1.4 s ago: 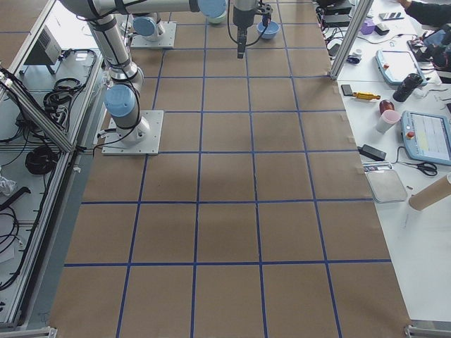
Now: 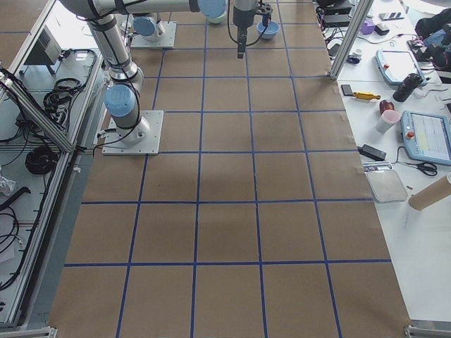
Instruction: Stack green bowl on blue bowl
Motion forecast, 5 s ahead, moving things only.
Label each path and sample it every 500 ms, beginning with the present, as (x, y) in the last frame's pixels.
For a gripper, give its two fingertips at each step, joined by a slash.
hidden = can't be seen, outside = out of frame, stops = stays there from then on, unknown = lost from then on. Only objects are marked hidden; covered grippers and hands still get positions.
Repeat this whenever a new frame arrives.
right gripper: outside outside outside outside outside (217, 11)/(217, 6) (217, 12)/(217, 9) (220, 12)/(220, 10) (230, 9)/(230, 7) (240, 7)/(240, 4) (249, 8)/(249, 6)

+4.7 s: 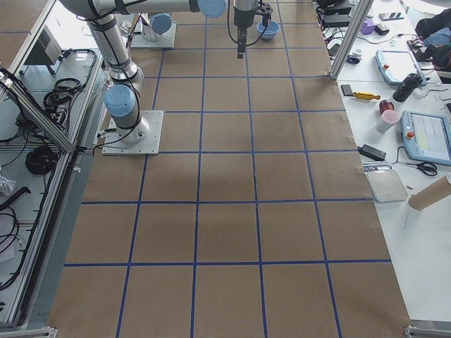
right gripper: (243, 6)/(243, 4) (253, 9)/(253, 7) (263, 12)/(263, 10) (270, 15)/(270, 13) (269, 18)/(269, 16) (269, 20)/(269, 17) (268, 21)/(268, 16) outside outside outside outside

